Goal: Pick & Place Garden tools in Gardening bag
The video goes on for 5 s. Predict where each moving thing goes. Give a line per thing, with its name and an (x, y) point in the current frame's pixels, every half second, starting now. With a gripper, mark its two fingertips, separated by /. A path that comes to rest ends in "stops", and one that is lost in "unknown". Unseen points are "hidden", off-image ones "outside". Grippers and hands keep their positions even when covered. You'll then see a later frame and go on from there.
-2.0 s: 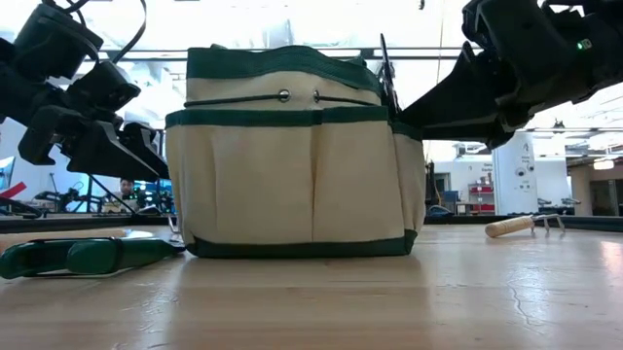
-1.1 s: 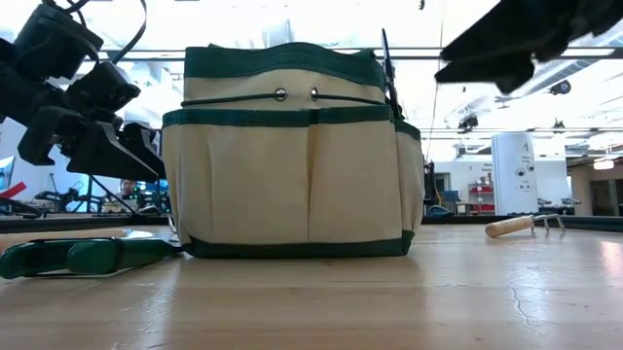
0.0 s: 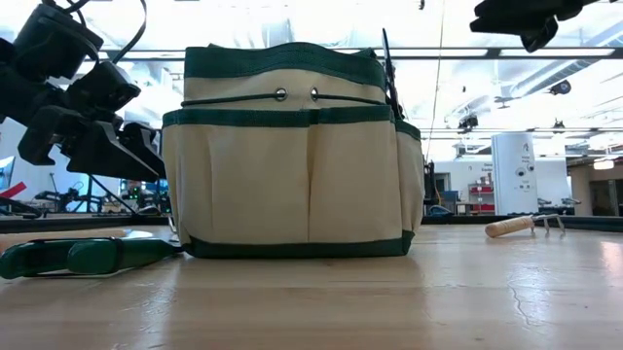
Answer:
robot's left gripper: (173, 177)/(156, 179) (177, 170)/(161, 171) (194, 126)/(185, 105) (198, 84)/(185, 50) (164, 66)/(135, 19) (114, 28)/outside (94, 127)/(99, 58) (84, 159)/(116, 113) (70, 200)/(109, 176) (91, 221)/(132, 200) (86, 249)/(130, 233)
robot's right gripper: (474, 15)/(470, 28) (482, 20)/(482, 20) (487, 38)/(487, 38) (488, 40)/(488, 40) (490, 43)/(490, 43) (492, 48)/(492, 48) (492, 48)/(492, 48) (495, 48)/(494, 48) (496, 49)/(496, 49) (495, 41)/(495, 41) (496, 44)/(496, 44)

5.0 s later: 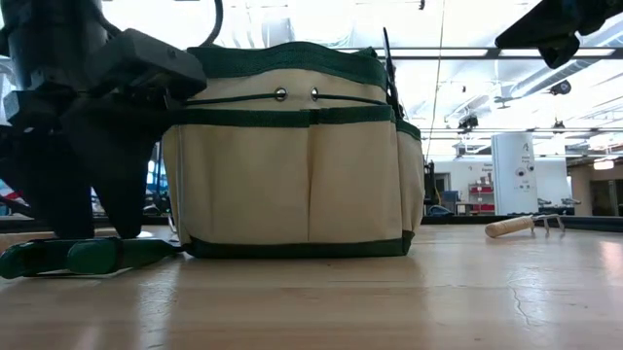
green-handled pruning shears: (93, 257) (92, 257) (73, 254) (73, 254) (74, 254) (69, 244) (58, 228) (58, 175) (66, 100) (95, 39) (154, 8)
robot's left gripper: (86, 249)/(130, 233) (55, 259)/(98, 250) (6, 258)/(42, 261) (23, 258)/(50, 260) (47, 274)/(71, 277) (44, 292)/(46, 293) (25, 261)/(26, 262) outside (39, 119)/(40, 117) (125, 47)/(125, 44) (168, 2)/outside
robot's right gripper: (496, 44)/(496, 44) (497, 45)/(497, 45) (497, 45)/(497, 46) (497, 46)/(497, 46) (497, 46)/(497, 46) (497, 46)/(497, 46) (497, 46)/(497, 46) (498, 48)/(498, 48) (498, 48)/(498, 49) (490, 29)/(490, 29) (463, 4)/(463, 4)

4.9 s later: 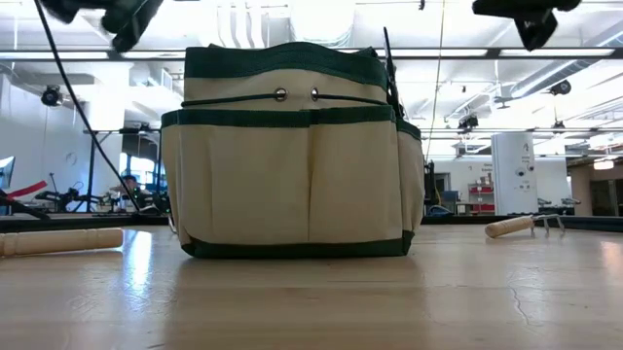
green-handled pruning shears: (137, 10) (221, 1) (254, 8) (274, 7) (277, 5) (277, 4) (277, 4) (276, 3) (276, 3) (282, 3) (306, 2)
robot's left gripper: (158, 9)/(159, 7) outside (270, 6)/(270, 3) (284, 15)/(285, 13) (284, 15)/(285, 13) (286, 6)/(287, 4) (287, 4)/(287, 2) (287, 3)/(287, 1) (287, 5)/(287, 2) (287, 7)/outside (285, 5)/outside
robot's right gripper: (472, 10)/(472, 10) outside outside outside outside outside outside outside outside outside outside

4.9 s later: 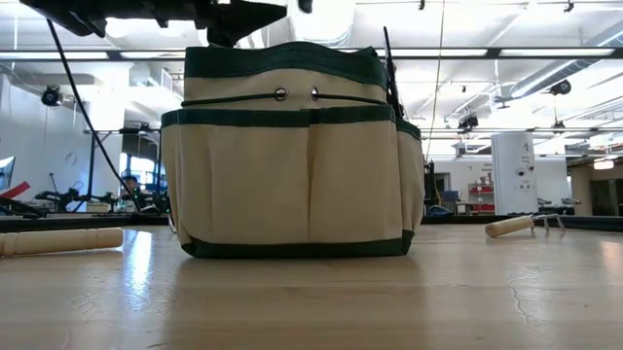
green-handled pruning shears: (305, 2) (312, 2) (318, 2) (320, 2) (318, 3) (316, 4) (315, 3) (308, 3) (296, 4) stops
robot's left gripper: (285, 10)/outside outside outside outside outside outside outside outside outside outside outside

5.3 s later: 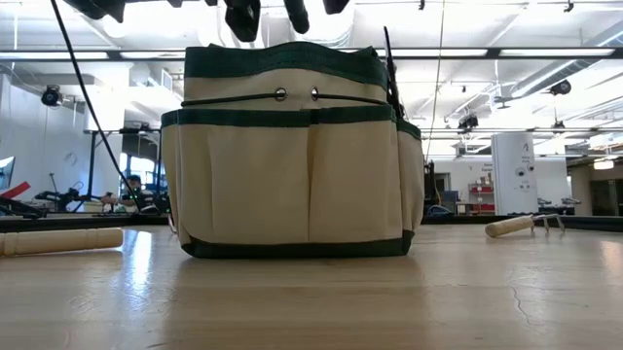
green-handled pruning shears: (295, 5) (296, 8) (288, 8) (258, 9) (216, 8) (170, 5) (157, 12) (170, 27) (188, 42) (193, 56) (201, 68)
robot's left gripper: outside outside outside outside outside outside outside (198, 19)/(196, 12) (215, 49)/(214, 43) (216, 62)/(216, 57) (226, 86)/(225, 82)
robot's right gripper: outside outside outside (412, 30)/(410, 43) (441, 56)/(440, 66) (438, 56)/(438, 68) (438, 57)/(438, 67) (436, 57)/(436, 66) stops

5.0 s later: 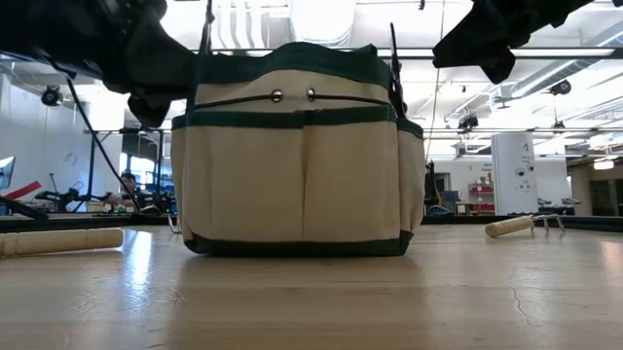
green-handled pruning shears: (201, 68) (203, 75) (202, 78) (203, 86) (208, 99) (208, 103) (209, 108) (205, 95) (202, 92) (202, 101) (203, 105)
robot's left gripper: (226, 86)/(225, 82) (231, 89)/(229, 85) (228, 107)/(227, 103) (228, 120)/(227, 117) (231, 134)/(230, 132) (231, 141)/(230, 139) (231, 143)/(230, 140) (228, 142)/(222, 127) (218, 148)/(212, 132) (205, 141)/(201, 132) (198, 147)/(193, 141)

